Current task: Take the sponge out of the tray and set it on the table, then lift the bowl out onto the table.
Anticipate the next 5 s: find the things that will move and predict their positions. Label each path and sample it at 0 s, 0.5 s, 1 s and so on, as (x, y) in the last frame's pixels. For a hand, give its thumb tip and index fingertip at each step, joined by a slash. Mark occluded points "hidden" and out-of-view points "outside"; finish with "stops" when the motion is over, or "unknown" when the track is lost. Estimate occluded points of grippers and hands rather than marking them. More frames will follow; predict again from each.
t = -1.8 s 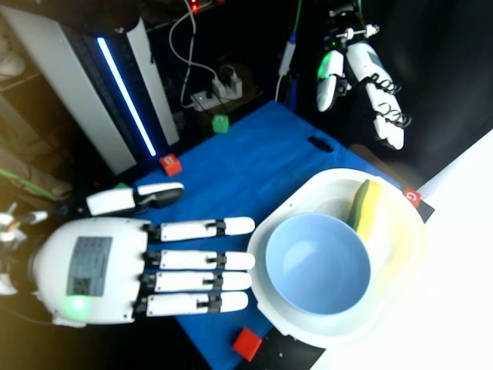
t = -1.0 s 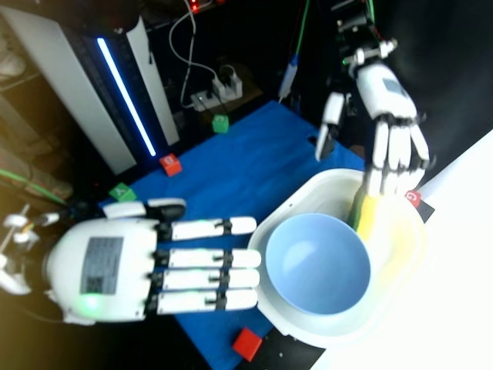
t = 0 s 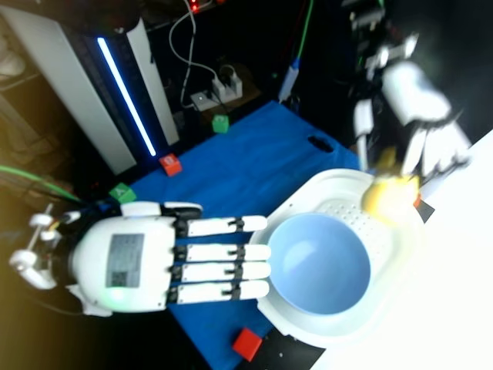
yellow and green sponge: (391, 197) (347, 151) (286, 136) (265, 144) (266, 139) (267, 133) stops
light blue bowl: (318, 264) (318, 264) (318, 264) (318, 264) (318, 264) (318, 264) (318, 264) (320, 263) (324, 263) (328, 263) (330, 263)
left robot hand: (201, 210)/(266, 223) (199, 211)/(262, 225) (196, 218)/(257, 229) (196, 220)/(256, 231) (194, 221)/(255, 229) (203, 219)/(270, 228) (241, 208)/(310, 210) (261, 219)/(328, 222) (265, 231)/(331, 240) (270, 232)/(336, 244) (277, 235)/(341, 246)
right robot hand: (365, 176)/(401, 183) (330, 126)/(343, 133) (277, 111)/(282, 119) (258, 116)/(267, 141) (260, 109)/(296, 134) (277, 114)/(339, 133) (292, 127)/(361, 142) (290, 127)/(360, 140) (287, 126)/(356, 140) (285, 126)/(353, 142) (283, 126)/(350, 143)

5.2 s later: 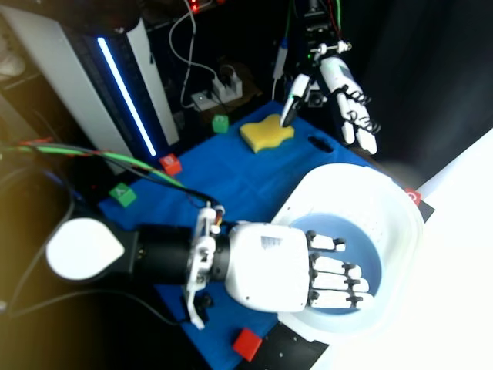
light blue bowl: (330, 263) (342, 258) (337, 254) (333, 261) (327, 268) (313, 269) (320, 275) (322, 284) (309, 284) (303, 273) (303, 266)
white perforated tray: (344, 254) (347, 248) (343, 247) (337, 252) (330, 257) (330, 257) (330, 258) (327, 263) stops
left robot hand: (282, 237)/(344, 246) (292, 239)/(354, 251) (289, 229)/(337, 249) (289, 224)/(326, 239) (289, 219)/(316, 230) (286, 218)/(307, 230) (287, 223)/(308, 232) (291, 226)/(312, 234) (285, 219)/(308, 226) (281, 208)/(301, 215) (279, 201)/(299, 209)

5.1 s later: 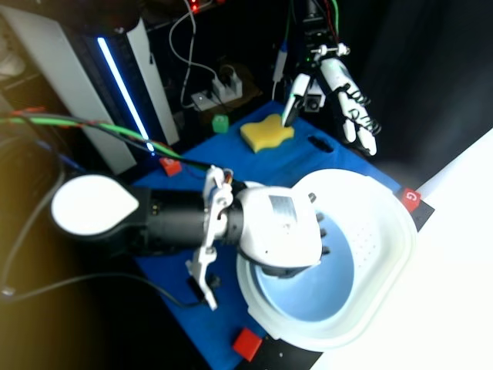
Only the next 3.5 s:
light blue bowl: (303, 264) (285, 234) (266, 203) (247, 172) (233, 169) (226, 166) (223, 163) (221, 161)
left robot hand: (278, 199)/(298, 207) (259, 179)/(277, 185) (240, 158)/(256, 163) (220, 138)/(235, 142) (210, 136)/(229, 142) (184, 137)/(208, 146) (146, 141)/(177, 153) (116, 143)/(153, 158)
right robot hand: (283, 125)/(350, 141) (284, 123)/(352, 138) (285, 121)/(354, 136) (286, 119)/(356, 133) (285, 120)/(355, 134) (281, 108)/(357, 124) (274, 88)/(359, 108) (268, 72)/(361, 95)

